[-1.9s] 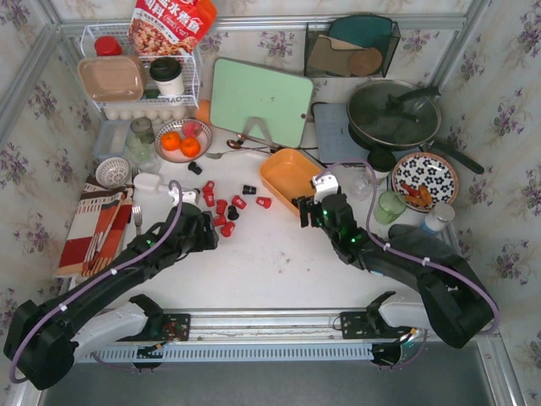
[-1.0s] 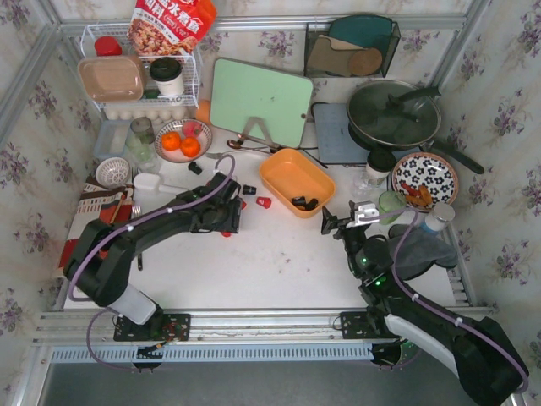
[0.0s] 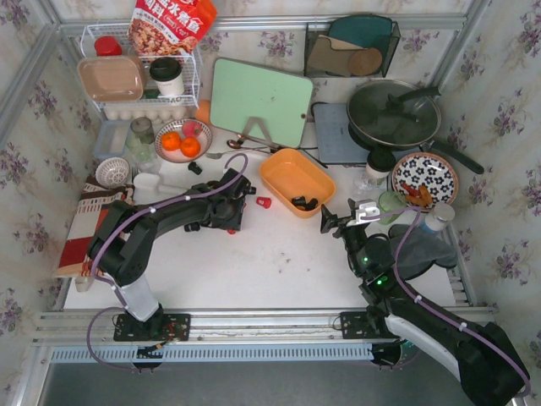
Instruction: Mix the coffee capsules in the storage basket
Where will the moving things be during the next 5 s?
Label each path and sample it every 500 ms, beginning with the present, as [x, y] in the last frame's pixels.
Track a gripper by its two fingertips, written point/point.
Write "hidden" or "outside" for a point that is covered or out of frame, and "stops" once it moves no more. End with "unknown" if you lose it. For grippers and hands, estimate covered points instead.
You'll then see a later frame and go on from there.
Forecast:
red coffee capsule: [232, 228] [248, 209] [278, 170] [285, 170] [278, 184] stops
robot's left gripper: [228, 228]/[237, 230] [237, 212]/[246, 214] [269, 172]/[278, 173] [274, 169]/[289, 171] [263, 178]/[280, 182] [255, 190]/[271, 195] [254, 195]/[269, 200] [256, 199]/[271, 204] [259, 196]/[273, 201] [260, 203]/[268, 205] [272, 172]/[283, 175]

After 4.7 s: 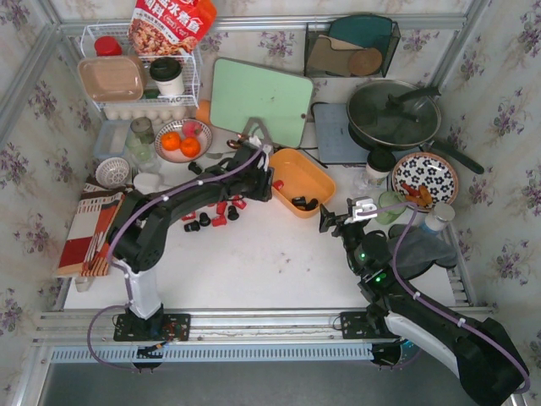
red coffee capsule: [239, 202] [239, 202] [239, 202] [239, 202] [239, 202] hidden hidden hidden hidden hidden [285, 191]
robot's left gripper: [260, 193]/[270, 196] [279, 169]/[292, 173] [261, 168]/[280, 174] [206, 197]/[227, 199] [183, 218]/[204, 217] [179, 231]/[200, 230] [183, 230]/[204, 229] stops
robot's right gripper: [321, 203]/[347, 198] [321, 205]/[347, 199] [319, 205]/[345, 199] [309, 198]/[331, 191] [263, 200]/[284, 191] [231, 197]/[242, 192] [231, 206]/[240, 202] [235, 200]/[245, 196] [235, 207]/[244, 202] [240, 198]/[246, 195] [290, 194]/[297, 193]

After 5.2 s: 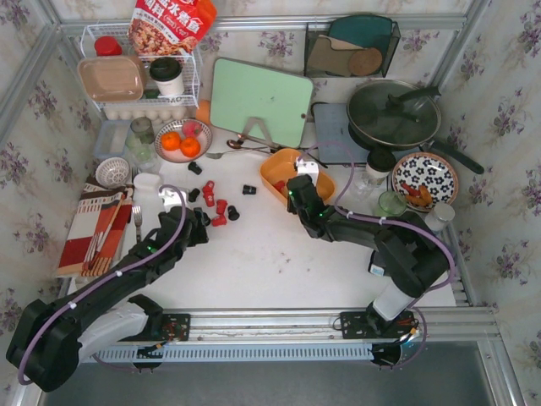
black coffee capsule: [249, 189] [249, 189] hidden hidden hidden hidden hidden [293, 195] stops
robot's right gripper: [291, 197]/[299, 196] [278, 193]/[295, 190] [236, 188]/[249, 175] [239, 196]/[250, 181] [241, 195]/[247, 189] [246, 182]/[254, 176] [290, 186]/[302, 183] [289, 191]/[311, 187] [304, 211]/[326, 204] [313, 210]/[335, 203] [312, 209]/[334, 202]

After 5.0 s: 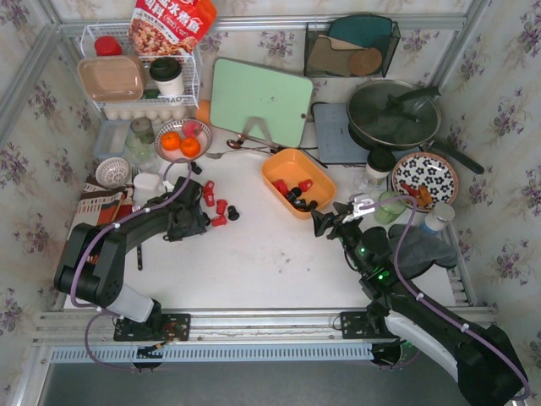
black coffee capsule: hidden hidden [189, 227] [190, 226] hidden hidden hidden [301, 193] stops
robot's left gripper: [183, 238]/[201, 234] [184, 233]/[193, 231] [175, 229]/[194, 224] [182, 229]/[196, 226] [197, 205]/[209, 203] [273, 172]/[285, 175] [285, 175]/[304, 180] [244, 189]/[263, 193] [201, 212]/[221, 213] [194, 219]/[210, 218] [198, 217]/[211, 217]

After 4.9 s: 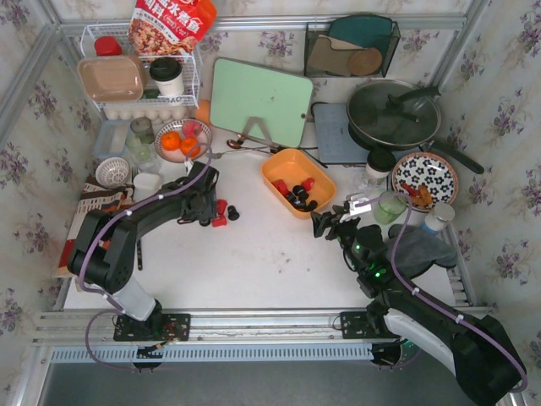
black coffee capsule: [205, 219] [205, 216] [252, 178] [286, 165] [291, 165] stops
robot's left gripper: [197, 218]/[212, 217] [201, 215]/[207, 214] [243, 176]/[249, 177] [274, 156]/[288, 158] [256, 163]/[273, 165] [208, 195]/[228, 197] [203, 218]/[223, 218] [211, 223]/[229, 221] [213, 222]/[225, 221] [217, 200]/[229, 199] [265, 168]/[277, 169]

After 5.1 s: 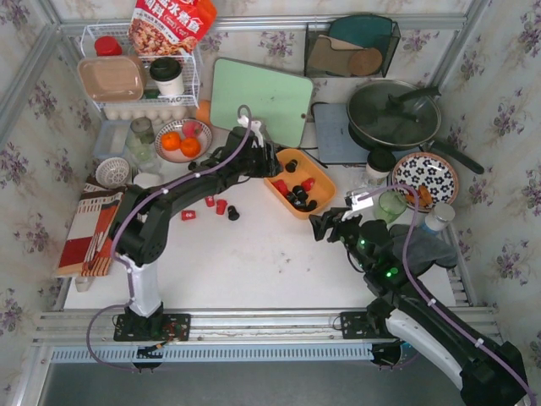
robot's left gripper: [270, 168]/[283, 168] [267, 167]/[285, 167] [227, 186]/[247, 190] [182, 220]/[206, 221] [175, 222]/[199, 220] [175, 220]/[199, 218] [176, 220]/[199, 219] [174, 221]/[198, 218] [170, 222]/[198, 217] [172, 220]/[199, 215] [176, 220]/[201, 216]
robot's right gripper: [310, 215]/[331, 208] [308, 218]/[328, 211] [281, 218]/[299, 209] [242, 203]/[256, 198] [227, 202]/[238, 198] [228, 212]/[238, 208] [233, 205]/[241, 201] [285, 181]/[294, 180] [300, 189]/[316, 187] [297, 194]/[316, 191] [297, 202]/[315, 199]

